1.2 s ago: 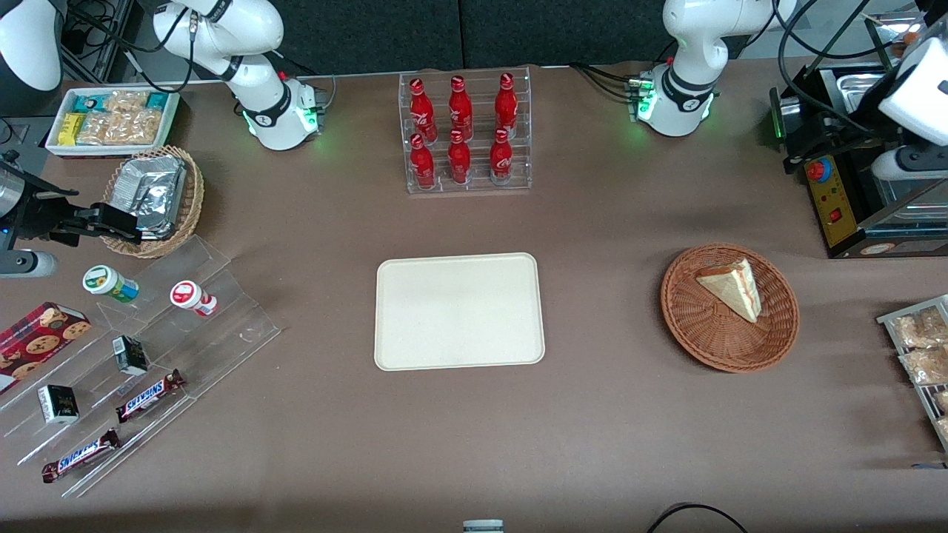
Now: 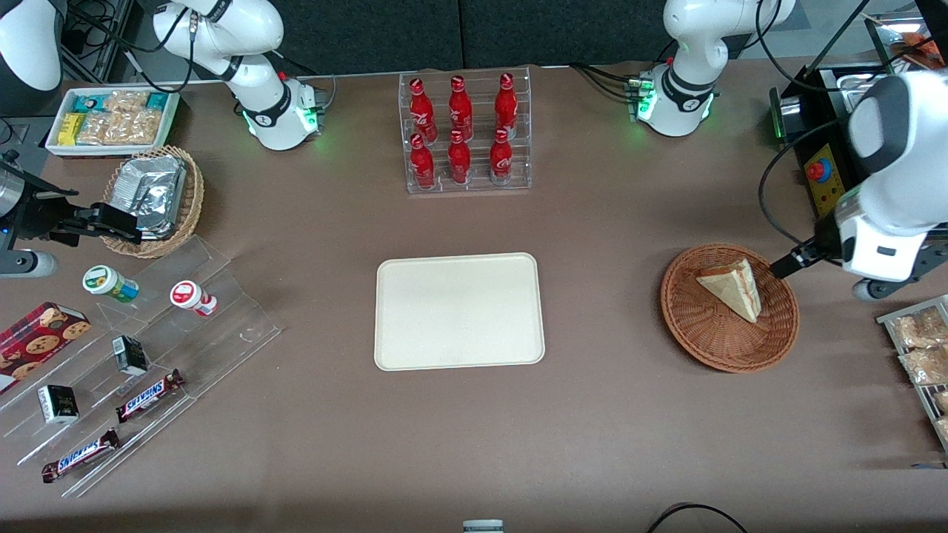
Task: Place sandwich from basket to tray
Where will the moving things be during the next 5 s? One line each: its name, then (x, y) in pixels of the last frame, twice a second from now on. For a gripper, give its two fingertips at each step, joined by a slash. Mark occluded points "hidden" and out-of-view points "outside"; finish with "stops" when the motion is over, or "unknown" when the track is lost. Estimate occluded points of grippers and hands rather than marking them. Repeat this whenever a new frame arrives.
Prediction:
triangular sandwich: (733, 287) (733, 288) (733, 290) (733, 290) (733, 290) (720, 279) (664, 261) (575, 271) (513, 296) (489, 306) (487, 308)
gripper: (776, 272)/(817, 247) (742, 282)/(768, 254) (732, 283)/(752, 254) (730, 284)/(746, 258) (732, 287)/(738, 278) (736, 264)/(742, 258) (658, 237)/(665, 234) (557, 230)/(564, 229) (508, 271)/(514, 270) (486, 284)/(492, 283) (481, 288)/(494, 286)

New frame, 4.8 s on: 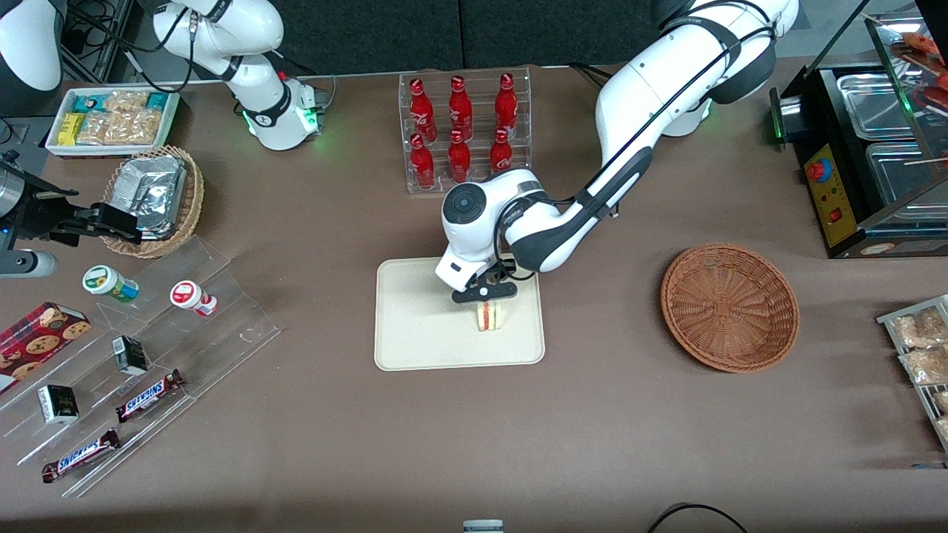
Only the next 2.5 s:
gripper: (485, 286)/(492, 285) (471, 294)/(500, 289) (472, 279)/(517, 268) (550, 224)/(604, 206) (694, 169)/(758, 157) (779, 173)/(845, 164)

